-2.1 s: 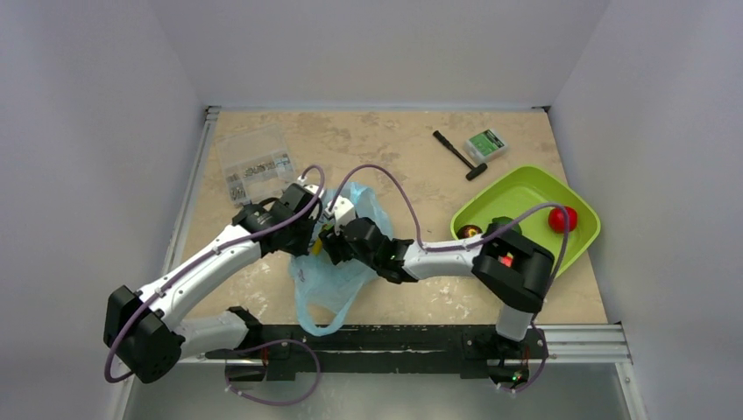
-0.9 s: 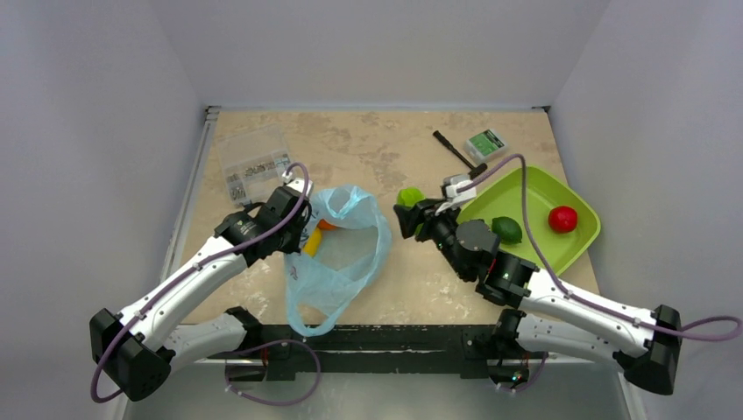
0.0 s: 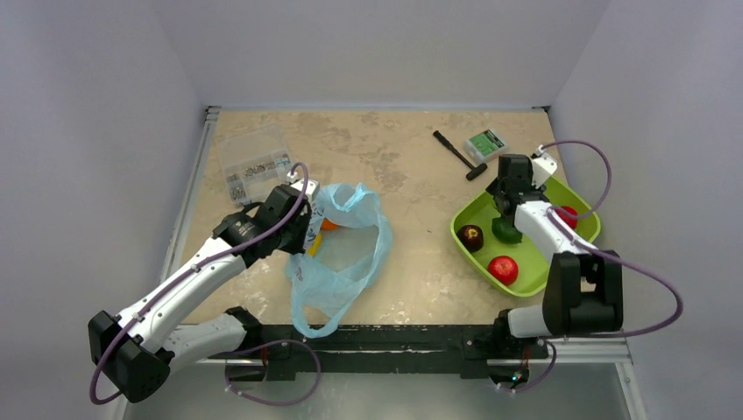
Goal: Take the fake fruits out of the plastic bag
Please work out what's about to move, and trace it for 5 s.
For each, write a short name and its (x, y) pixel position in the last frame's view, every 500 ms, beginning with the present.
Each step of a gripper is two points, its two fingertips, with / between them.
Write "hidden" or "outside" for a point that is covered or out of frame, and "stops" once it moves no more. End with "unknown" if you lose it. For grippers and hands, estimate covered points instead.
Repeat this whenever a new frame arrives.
light blue plastic bag: (337, 254) (337, 254) (337, 254) (337, 254) (335, 254) (339, 249) (344, 241) (344, 238) (347, 236) (343, 237) (340, 238)
fake orange: (329, 222) (329, 222) (329, 222) (329, 222) (329, 222) (330, 224) (332, 221) (333, 220) (342, 221) (371, 222) (402, 221)
yellow fake fruit: (312, 240) (312, 240) (312, 240) (312, 240) (313, 241) (315, 243) (316, 241) (314, 238) (316, 234) (319, 231) (322, 227)
robot's left gripper: (302, 241)/(302, 241) (302, 241)/(302, 241) (304, 242)/(304, 242) (304, 241)/(304, 241) (302, 238)/(302, 238) (305, 239)/(305, 239) (310, 239)/(310, 239) (309, 238)/(309, 238) (304, 236)/(304, 236) (303, 213)/(303, 213) (288, 212)/(288, 212)
robot's right gripper: (501, 189)/(514, 201) (514, 201)/(529, 212) (499, 183)/(526, 199) (391, 208)/(417, 201) (331, 259)/(341, 256) (320, 233)/(333, 241) (319, 213)/(335, 229) (317, 212)/(322, 216) (342, 215)/(351, 219) (353, 218)/(363, 216) (405, 219)/(416, 215)

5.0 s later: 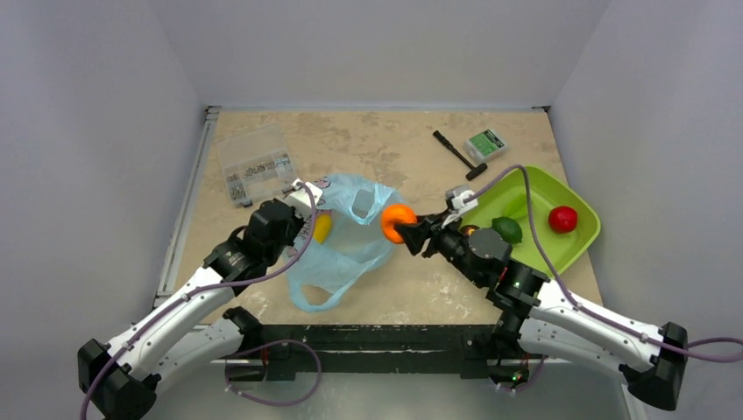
fake orange: (398, 223) hidden hidden hidden hidden hidden (540, 252) stops
robot's left gripper: (291, 213)/(291, 213) (287, 211)/(287, 211) (310, 216)/(310, 216) (312, 217)/(312, 217) (312, 217)/(312, 217) (313, 218)/(313, 218) (313, 218)/(313, 218) (313, 218)/(313, 218) (318, 219)/(318, 219) (316, 209)/(338, 228) (245, 216)/(276, 213)
robot's right gripper: (398, 223)/(408, 218) (504, 208)/(513, 217) (540, 231)/(546, 242) (529, 224)/(543, 243) (480, 177)/(509, 192) (403, 235)/(420, 228) (341, 291)/(350, 274) (325, 245)/(336, 242) (316, 238)/(338, 235) stops

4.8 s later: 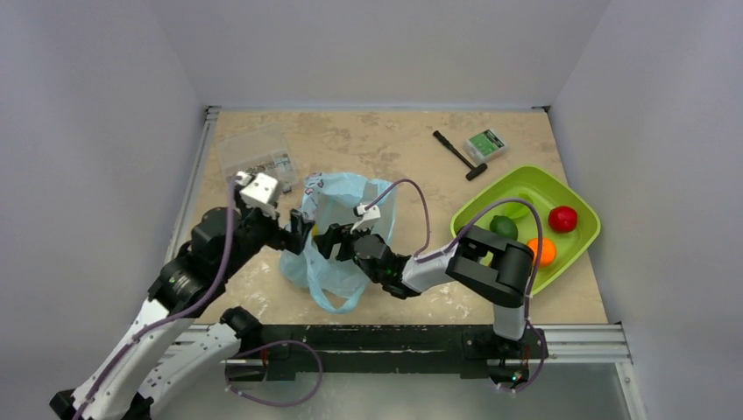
light blue plastic bag: (337, 239) (335, 234) (334, 230) (335, 230) (343, 231) (358, 221) (366, 215) (356, 215) (357, 211) stops
yellow fake fruit: (315, 234) hidden hidden hidden hidden hidden hidden (363, 191) (423, 174) (491, 172) (488, 213)
robot's left gripper: (280, 205)/(314, 220) (254, 227)/(269, 220) (282, 241)/(287, 238) (296, 244)/(299, 242) (277, 235)/(293, 225) (292, 237)/(315, 235) (306, 232)/(329, 231) (302, 229)/(323, 224) (269, 227)/(299, 218) (253, 229)/(284, 221) (266, 226)/(295, 221)
robot's right gripper: (315, 236)/(338, 231) (310, 233)/(331, 230) (301, 232)/(323, 229) (299, 238)/(320, 233) (313, 221)/(325, 219) (332, 202)/(344, 202) (329, 208)/(340, 208) (356, 205)/(369, 202) (427, 173)/(442, 173) (495, 192)/(507, 199) (486, 204)/(498, 211)

